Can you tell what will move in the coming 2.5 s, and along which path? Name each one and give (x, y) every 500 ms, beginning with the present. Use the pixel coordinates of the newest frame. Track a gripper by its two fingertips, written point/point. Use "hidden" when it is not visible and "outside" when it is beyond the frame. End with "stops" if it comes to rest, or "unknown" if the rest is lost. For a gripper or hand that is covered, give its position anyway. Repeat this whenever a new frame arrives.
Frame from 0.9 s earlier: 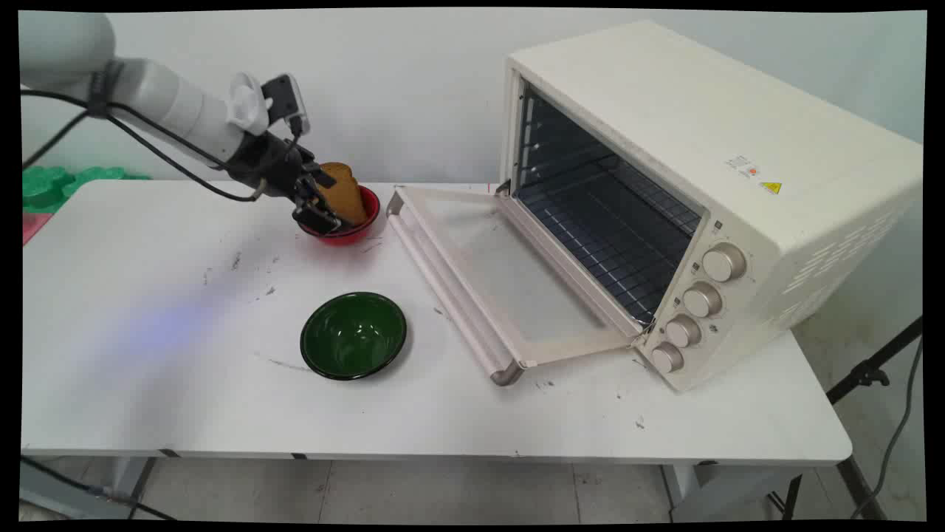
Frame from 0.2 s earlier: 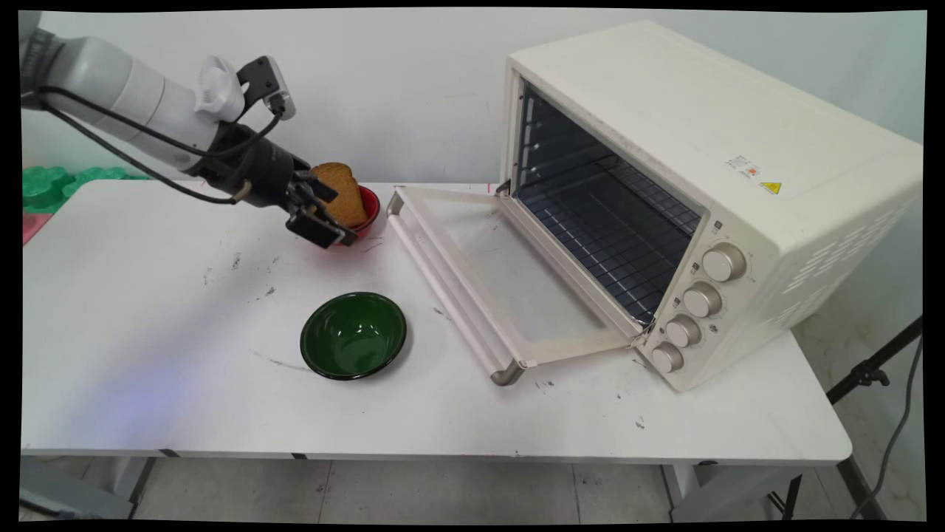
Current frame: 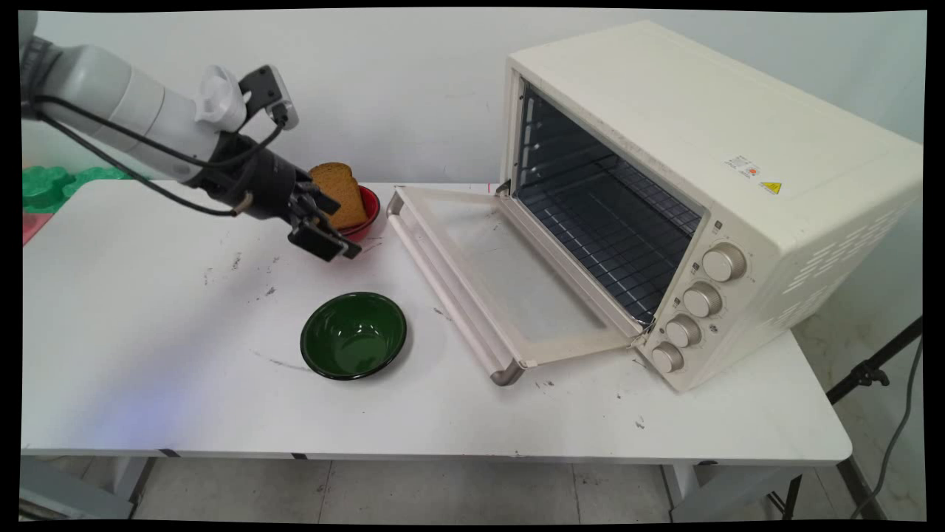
glass oven door: (506, 278) (506, 278) (506, 278) (511, 273) (516, 267) (520, 263)
black robot gripper: (340, 205)/(359, 251) (366, 255)/(373, 273) (400, 285)/(394, 293) (421, 286)/(415, 294) (442, 286)/(435, 295) (459, 287)/(452, 296)

